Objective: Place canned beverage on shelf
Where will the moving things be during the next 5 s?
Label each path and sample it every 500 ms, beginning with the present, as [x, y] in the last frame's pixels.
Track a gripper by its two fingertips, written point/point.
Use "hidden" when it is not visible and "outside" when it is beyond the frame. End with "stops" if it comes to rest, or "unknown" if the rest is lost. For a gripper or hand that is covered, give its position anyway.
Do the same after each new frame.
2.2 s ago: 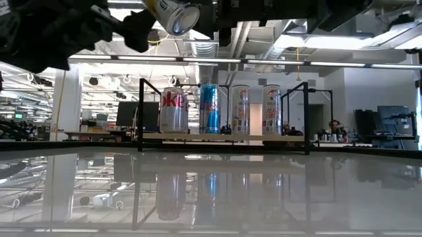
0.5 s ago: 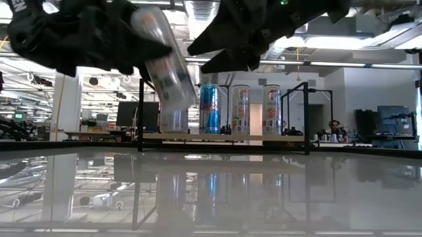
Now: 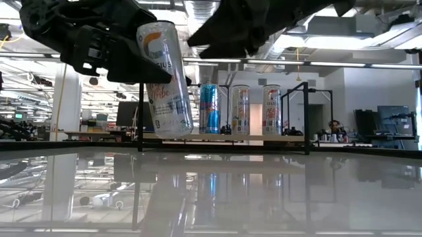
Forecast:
Celsius Tropical Vibe can: [165, 80] [166, 80] [165, 81] [165, 82] [165, 83] [166, 83] [171, 83] [175, 82] [198, 74] [237, 69] [242, 85]
robot's left gripper: [188, 78]/[172, 76] [188, 79]/[172, 77] [188, 80]/[172, 78] [188, 80]/[172, 79] [188, 80]/[172, 79] [188, 80]/[172, 78] [193, 80]/[183, 79] [194, 81]/[187, 79] [192, 87]/[179, 86] [174, 78]/[164, 78] [168, 57]/[148, 50]
robot's right gripper: [189, 46]/[201, 58] [172, 25]/[182, 44] [155, 16]/[166, 32] [157, 27]/[168, 42] [156, 26]/[168, 41] [157, 29]/[167, 44] [159, 35]/[167, 47] [160, 40]/[168, 50] [179, 36]/[184, 47] [236, 36]/[240, 45] [234, 53]/[238, 61]

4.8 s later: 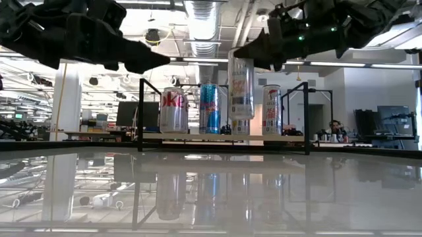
Celsius Tropical Vibe can: [241, 84] [242, 86] [245, 93] [248, 99] [246, 103] [243, 104] stops
robot's left gripper: [168, 57]/[151, 49] [163, 40]/[135, 30] [130, 12]/outside [128, 13]/outside [129, 15]/[98, 3] [130, 17]/[100, 5] stops
robot's right gripper: [234, 52]/[238, 59] [235, 56]/[240, 63] [237, 65]/[242, 71] [239, 70]/[244, 75] [235, 80]/[241, 83] [233, 83]/[240, 87] [232, 84]/[239, 88] [233, 85]/[239, 89] [233, 92]/[241, 97] [235, 90]/[242, 94] [236, 77]/[244, 82]

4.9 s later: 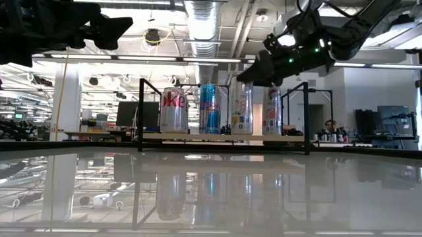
robot's left gripper: [130, 18]/[100, 6] [130, 18]/[100, 6] [130, 19]/[100, 8] [130, 24]/[98, 8] outside outside outside outside outside outside outside
robot's right gripper: [236, 79]/[244, 84] [234, 64]/[241, 68] [216, 30]/[220, 39] outside outside outside outside outside outside outside outside

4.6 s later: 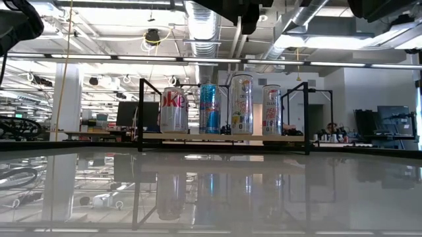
Celsius Peach Vibe can: hidden hidden [115, 36] [155, 35] [154, 66] [147, 90] [147, 98] [162, 99] stops
robot's left gripper: outside outside outside [165, 2]/outside [165, 16]/[138, 0] [163, 42]/[135, 24] [160, 64]/[133, 50] [173, 48]/[141, 28] [161, 66]/[131, 48] [126, 81]/[111, 75] [130, 63]/[130, 63]
robot's right gripper: outside outside [232, 3]/[232, 21] [279, 7]/[266, 20] [265, 12]/[250, 38] [267, 13]/[246, 45] [255, 3]/[237, 34] [254, 9]/[237, 39] [224, 13]/[214, 38] [211, 55]/[207, 69] [203, 84]/[203, 84]

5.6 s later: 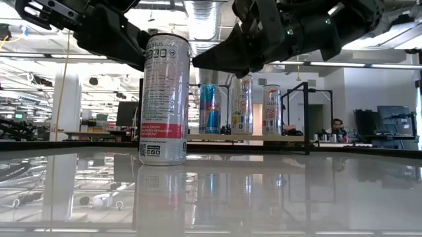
Celsius Peach Vibe can: [165, 99] [167, 99] [170, 99] [172, 98] [176, 98] [181, 98] [181, 98] [181, 98] [181, 98] [179, 100] [177, 101]
robot's left gripper: [141, 58]/[141, 58] [146, 64]/[146, 64] [157, 69]/[157, 69] [115, 71]/[115, 71] [146, 96]/[146, 96] [162, 97]/[162, 97] [153, 98]/[153, 98] [152, 90]/[152, 90] stops
robot's right gripper: [194, 64]/[194, 64] [194, 65]/[194, 65] [196, 56]/[196, 56] [202, 67]/[202, 67] [199, 65]/[199, 65] [204, 59]/[204, 59] [215, 61]/[215, 62] [212, 43]/[212, 43] [201, 50]/[201, 50] [201, 64]/[201, 64] [201, 70]/[201, 71]

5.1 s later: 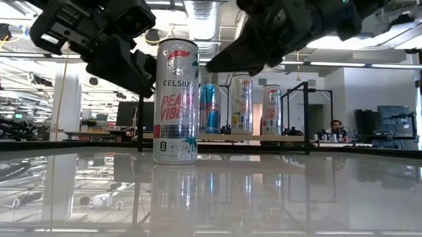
Celsius Peach Vibe can: [176, 101] [176, 101] [176, 101] [176, 101] [176, 101] [176, 101] [176, 101] [176, 101] [176, 101] [188, 101] [253, 60]
robot's left gripper: [150, 91]/[150, 91] [133, 62]/[133, 62] [119, 15]/[119, 15] [116, 19]/[116, 19] [116, 21]/[116, 21] [116, 21]/[116, 21] [116, 21]/[116, 21] [115, 23]/[115, 23] [115, 23]/[115, 23] [115, 23]/[115, 23] [112, 30]/[112, 30]
robot's right gripper: [205, 69]/[205, 69] outside/[215, 0] outside [180, 9]/[183, 35] [173, 30]/[178, 53] [176, 33]/[178, 57] [170, 48]/[175, 67] [167, 50]/[173, 69] [166, 49]/[171, 66] [173, 52]/[175, 64] [241, 24]/[237, 33]

